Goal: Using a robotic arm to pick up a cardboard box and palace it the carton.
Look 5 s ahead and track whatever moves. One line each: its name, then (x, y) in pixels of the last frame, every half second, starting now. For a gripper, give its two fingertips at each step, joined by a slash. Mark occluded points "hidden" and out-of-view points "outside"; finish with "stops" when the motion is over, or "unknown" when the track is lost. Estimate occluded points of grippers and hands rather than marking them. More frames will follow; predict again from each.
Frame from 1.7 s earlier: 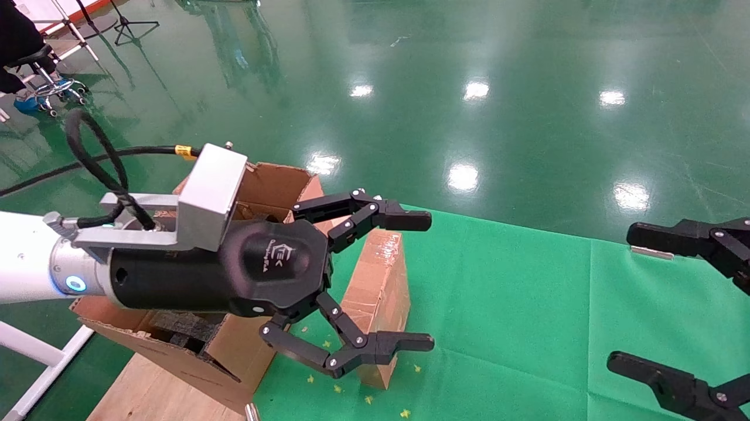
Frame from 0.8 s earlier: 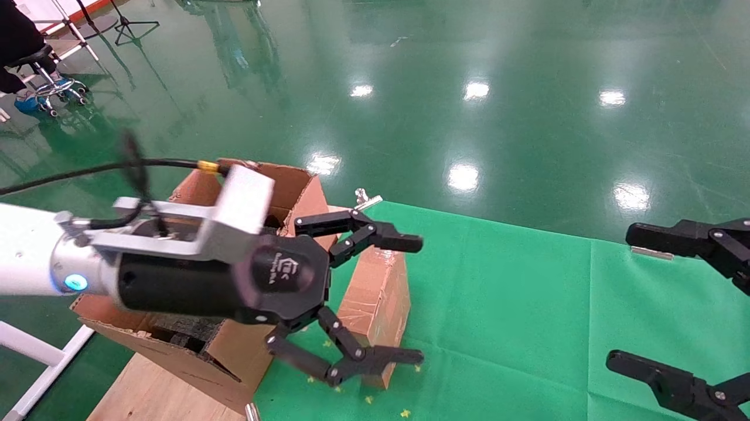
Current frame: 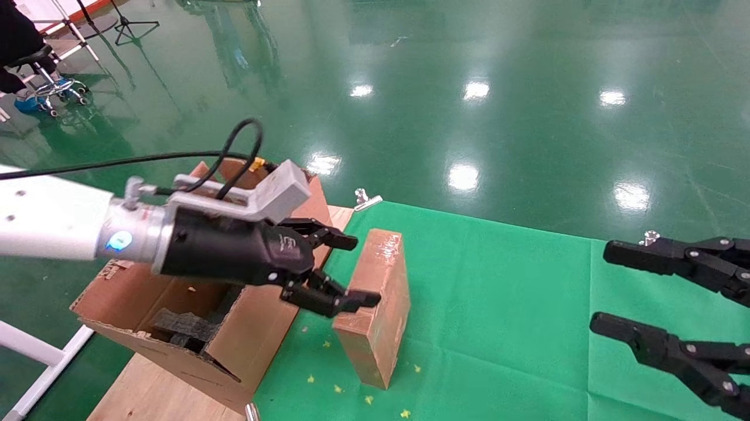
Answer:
small taped cardboard box: (375, 308) (375, 308) (375, 308) (375, 308) (375, 308) (374, 288) (373, 255) (216, 143) (160, 214) (176, 256) (187, 273)
robot's left gripper: (379, 297)/(365, 248) (397, 273)/(367, 241) (410, 286)/(376, 257) (404, 293)/(372, 263) (404, 292)/(373, 264) (403, 288)/(379, 267) (378, 219)/(368, 208) (234, 143)/(228, 137) (163, 197)/(157, 193) (179, 228)/(173, 225) (192, 261)/(187, 258)
robot's right gripper: (722, 368)/(731, 284) (710, 334)/(714, 305) (709, 322)/(710, 316) (710, 322)/(710, 316) (710, 329)/(712, 309) (715, 354)/(723, 291) (735, 387)/(746, 275) (746, 401)/outside stops

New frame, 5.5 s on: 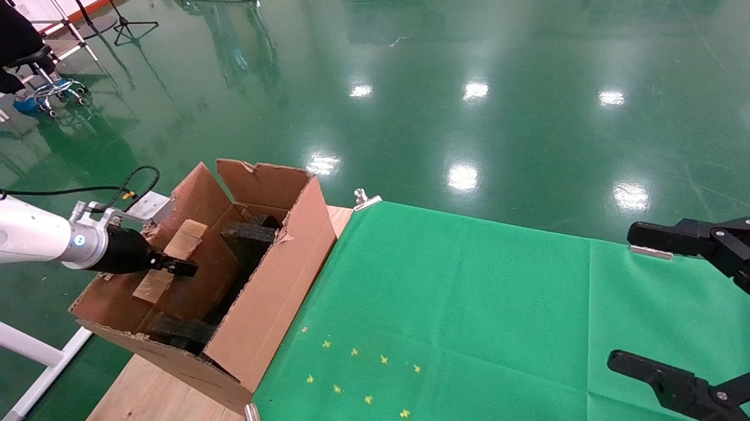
small taped cardboard box: (187, 277) (195, 268) (222, 290) (226, 299) (225, 299) (225, 299) hidden hidden hidden hidden hidden
robot's left gripper: (193, 265)/(187, 261) (197, 269)/(181, 260) (202, 256)/(176, 241) (219, 221)/(191, 204) (242, 218)/(215, 198) (301, 216)/(279, 190) (356, 228)/(339, 190) (403, 266)/(393, 202) (428, 340)/(429, 234) stops

